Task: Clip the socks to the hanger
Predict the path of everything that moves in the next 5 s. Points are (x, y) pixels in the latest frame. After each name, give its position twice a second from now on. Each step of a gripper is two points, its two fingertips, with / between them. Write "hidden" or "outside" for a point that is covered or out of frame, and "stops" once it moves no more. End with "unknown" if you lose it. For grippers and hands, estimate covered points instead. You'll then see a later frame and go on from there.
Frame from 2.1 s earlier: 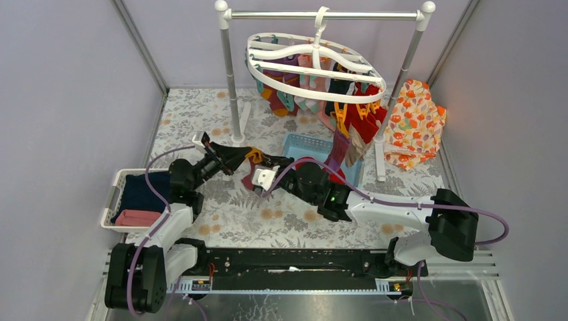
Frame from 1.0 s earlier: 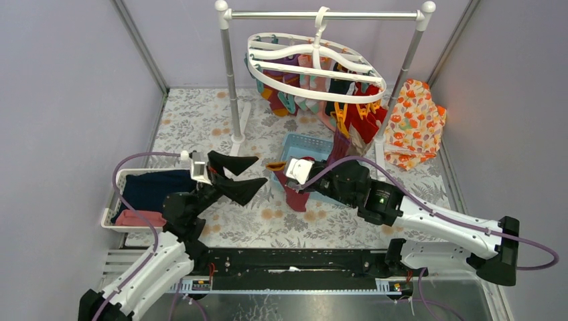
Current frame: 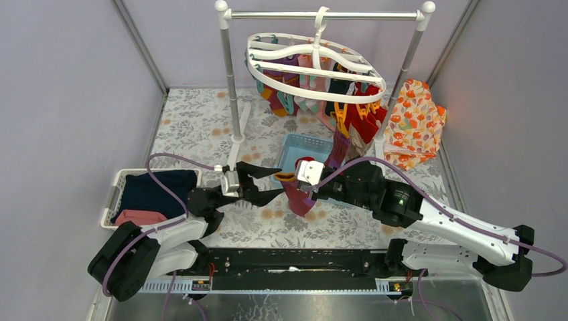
maroon sock with orange cuff: (296, 193) (296, 194) (291, 196) (284, 196) (288, 192) (294, 186) (299, 180) (301, 174) stops
robot's left gripper: (282, 169)/(287, 187) (285, 177)/(285, 179) (282, 177)/(282, 177) (279, 175)/(279, 175) (281, 171)/(281, 171) (282, 170)/(282, 170) (268, 131)/(278, 153) (280, 97)/(291, 107) (282, 89)/(295, 98) (282, 94)/(300, 100) (280, 94)/(302, 98)
robot's right gripper: (297, 175)/(297, 175) (297, 175)/(297, 175) (296, 187)/(305, 163) (289, 190)/(298, 166) (287, 184)/(294, 167) (295, 170)/(295, 170) (302, 159)/(302, 159) (305, 153)/(305, 153) (306, 151)/(306, 151) stops

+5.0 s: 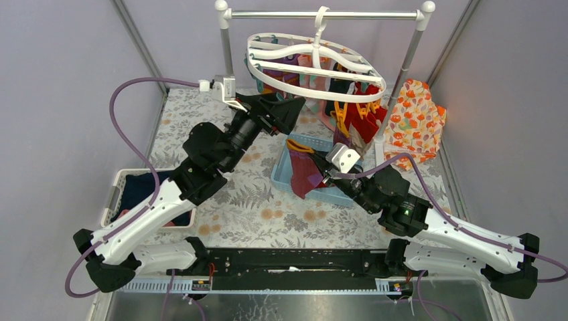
maroon sock with orange cuff: (303, 169) (304, 168) (304, 168) (302, 168) (299, 159) (296, 150) (295, 144) (296, 143) (296, 142) stops
robot's left gripper: (280, 94)/(302, 98) (278, 96)/(302, 97) (277, 92)/(299, 92) (282, 91)/(290, 91) stops
robot's right gripper: (307, 148)/(307, 148) (307, 147)/(307, 147) (307, 147)/(307, 147) (306, 145)/(306, 145) (306, 130)/(306, 130) (298, 121)/(298, 121) (297, 115)/(297, 115) stops

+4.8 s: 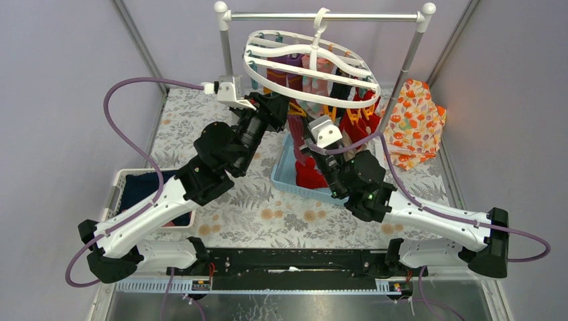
maroon sock with orange cuff: (299, 138) (299, 142) (299, 142) (298, 142) (296, 143) (293, 144) (292, 145) (294, 145) (286, 145) (293, 144) (293, 144)
robot's left gripper: (281, 93)/(288, 93) (280, 94)/(287, 94) (278, 93)/(286, 93) (279, 94)/(286, 94) (279, 95)/(287, 95) (266, 96)/(292, 97) (249, 129)/(273, 141) (246, 160)/(268, 175) (227, 156)/(251, 158) (221, 144)/(239, 140) (217, 133)/(234, 130)
robot's right gripper: (302, 111)/(302, 111) (302, 113)/(302, 113) (306, 114)/(306, 114) (301, 117)/(301, 117) (300, 117)/(300, 117) (299, 118)/(301, 117) (292, 148)/(320, 124) (318, 174)/(346, 155) (313, 191)/(338, 177) (355, 180)/(384, 183) (408, 143)/(429, 162)

